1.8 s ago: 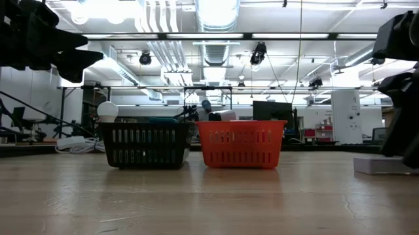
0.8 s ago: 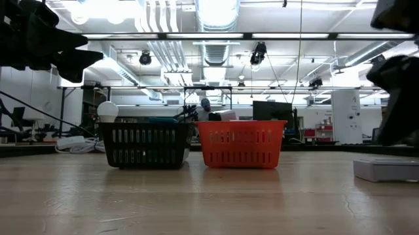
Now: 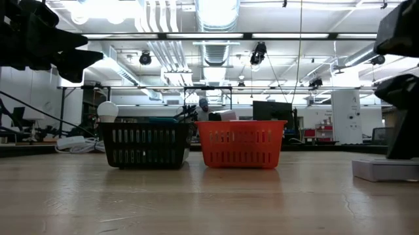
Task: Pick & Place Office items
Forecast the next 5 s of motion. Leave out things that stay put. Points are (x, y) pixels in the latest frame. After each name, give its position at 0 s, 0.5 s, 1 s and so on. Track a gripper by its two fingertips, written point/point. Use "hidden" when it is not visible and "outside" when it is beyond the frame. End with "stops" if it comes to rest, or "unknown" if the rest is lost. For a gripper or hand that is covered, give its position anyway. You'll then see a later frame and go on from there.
flat white box: (392, 170) (392, 170) (353, 112) (314, 53) (225, 54) (172, 95) (160, 123) (160, 132) hidden hidden hidden
robot's right gripper: outside/(394, 164) outside/(401, 175) outside/(403, 176) (336, 59)/(329, 69) (224, 54)/(230, 64) (160, 92)/(170, 98) (161, 124)/(172, 125) (161, 138)/(172, 139) (162, 147)/(173, 147) stops

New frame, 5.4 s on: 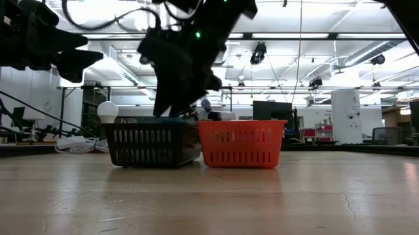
robot's right gripper: (157, 116)/(171, 117) (158, 78)/(172, 78) (229, 29)/(242, 38) outside outside outside outside outside outside outside outside

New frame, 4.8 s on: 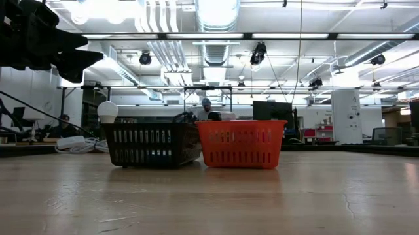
long black box: hidden hidden (323, 27) (235, 19) (178, 57) (166, 101) (164, 122) (161, 125) (154, 132) (151, 135) (150, 136)
robot's right gripper: outside outside outside/(409, 48) (219, 5)/(222, 11) (170, 53)/(175, 56) (158, 95)/(163, 97) (156, 123)/(162, 124) (155, 123)/(164, 124) (151, 120)/(163, 123) (146, 109)/(157, 112) (146, 109)/(157, 112)

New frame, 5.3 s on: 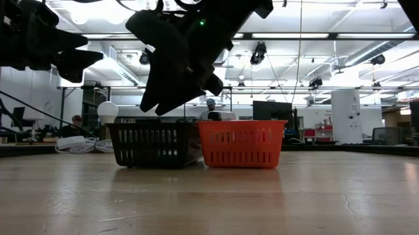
robot's right gripper: (145, 109)/(158, 113) (172, 20)/(182, 39) outside outside outside outside outside outside outside outside outside

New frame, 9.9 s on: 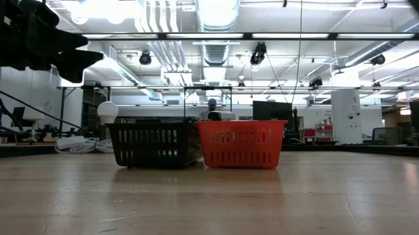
small dark blue box: hidden (330, 34) (256, 55) (213, 86) (175, 113) (169, 124) (170, 127) hidden hidden hidden hidden
robot's right gripper: outside (342, 51)/(308, 48) (264, 69)/(243, 62) (211, 92)/(195, 81) (179, 119)/(164, 109) (179, 132)/(163, 123) (180, 134)/(163, 124) (179, 134)/(161, 124) (181, 135)/(158, 122) (181, 135)/(158, 122) (173, 122)/(159, 122)

